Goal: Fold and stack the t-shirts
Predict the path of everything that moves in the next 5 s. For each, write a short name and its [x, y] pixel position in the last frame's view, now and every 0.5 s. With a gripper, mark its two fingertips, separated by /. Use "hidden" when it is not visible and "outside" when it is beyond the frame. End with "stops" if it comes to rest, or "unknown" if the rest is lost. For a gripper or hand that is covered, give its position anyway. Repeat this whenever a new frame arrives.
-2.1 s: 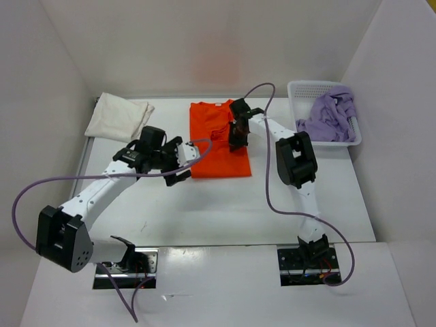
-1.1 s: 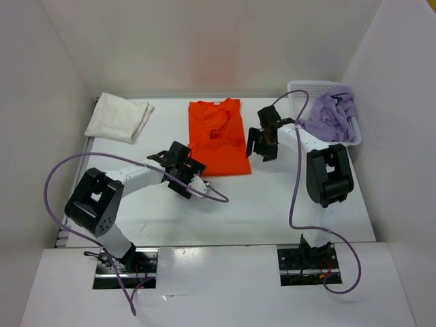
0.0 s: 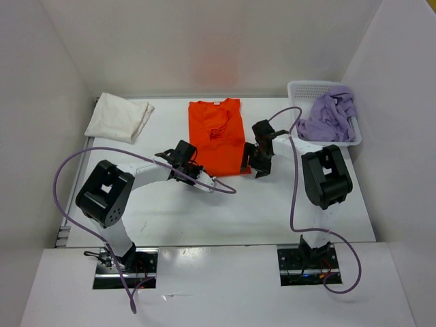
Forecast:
orange t-shirt: [218, 139] [218, 142] [219, 148] [225, 175] [232, 188] [238, 189] [239, 189] [239, 189] [239, 189] [240, 188] [239, 182]
robot's left gripper: [194, 174]/[193, 177] [195, 175]/[195, 176] [196, 186]/[196, 187] [190, 208]/[190, 209] [202, 188]/[202, 189] [213, 180]/[212, 199] [213, 191]/[215, 206] [214, 202]/[215, 215] [219, 213]/[219, 221] [219, 209]/[219, 209] [220, 191]/[220, 191]
robot's right gripper: [241, 172]/[255, 177] [244, 172]/[244, 172] [244, 185]/[244, 185] [241, 210]/[241, 210] [257, 199]/[257, 199] [261, 189]/[261, 189] [260, 191]/[260, 191] [261, 190]/[261, 190] [262, 191]/[262, 191] [262, 191]/[262, 191] [257, 178]/[257, 178]

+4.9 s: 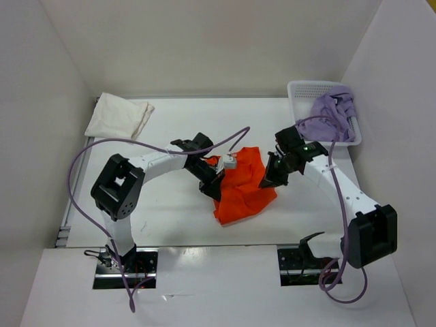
orange t-shirt: [240, 185] [238, 173] [235, 167] [232, 161] [231, 158] [231, 158] [231, 158] [231, 159] [235, 152] stops
robot's left gripper: [221, 200]/[221, 200] [217, 173]/[217, 173] [206, 162]/[206, 162] [198, 155]/[201, 158] [186, 138]/[200, 146] [190, 151]/[203, 156] [199, 146]/[202, 148] [204, 147]/[204, 147] [218, 130]/[218, 130] [209, 123]/[220, 130] [205, 136]/[218, 143]
robot's right gripper: [260, 186]/[260, 186] [253, 159]/[253, 159] [249, 144]/[249, 144] [239, 130]/[249, 135] [251, 130]/[260, 133] [239, 131]/[253, 133] [242, 134]/[245, 135] [245, 137]/[245, 137] [257, 131]/[257, 131] [262, 133]/[274, 140] [263, 132]/[278, 139]

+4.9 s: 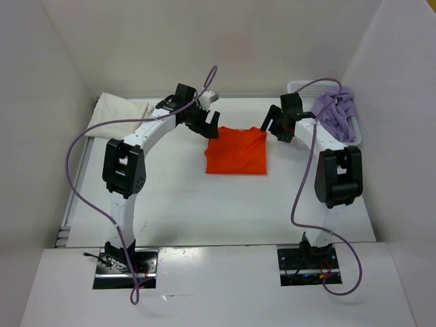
orange t-shirt: [236, 151] [236, 151] [241, 153] [210, 139] [178, 127] [149, 117] [130, 113] [119, 114] stops
robot's left gripper: [204, 130]/[218, 138] [205, 150]/[218, 154] [219, 161]/[219, 161] [200, 142]/[200, 142] [154, 122]/[154, 122] [127, 107]/[127, 107] [99, 97]/[99, 97] [85, 104]/[99, 110] [92, 88]/[115, 92] [128, 123]/[147, 128] [133, 123]/[152, 128]
robot's right gripper: [262, 131]/[277, 138] [264, 137]/[280, 144] [270, 130]/[286, 137] [274, 127]/[291, 134] [274, 127]/[291, 134] [275, 127]/[292, 133] [276, 127]/[293, 133] [276, 126]/[294, 132] [322, 92]/[341, 104] [315, 126]/[332, 135] [320, 133]/[320, 133]

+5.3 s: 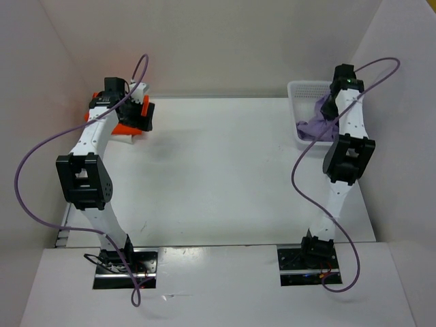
purple t-shirt: [329, 118] [284, 117] [239, 116] [223, 132] [216, 154] [210, 175] [207, 182] [217, 154] [223, 128] [218, 134] [212, 145]
robot's left gripper: [132, 123]/[152, 128] [130, 116]/[150, 123] [115, 102]/[138, 109] [122, 112]/[143, 122] [214, 174]/[217, 197] [230, 200]/[229, 222] [227, 214]/[227, 214] [183, 129]/[183, 129] [135, 115]/[135, 115] [126, 103]/[126, 103] [139, 115]/[139, 115]
robot's right gripper: [327, 119]/[327, 119] [319, 67]/[319, 67] [269, 48]/[269, 49] [221, 97]/[247, 94] [265, 165]/[288, 170] [255, 172]/[275, 178] [263, 173]/[263, 173] [279, 111]/[279, 111] [309, 61]/[309, 61] [338, 67]/[338, 67] [279, 55]/[279, 55]

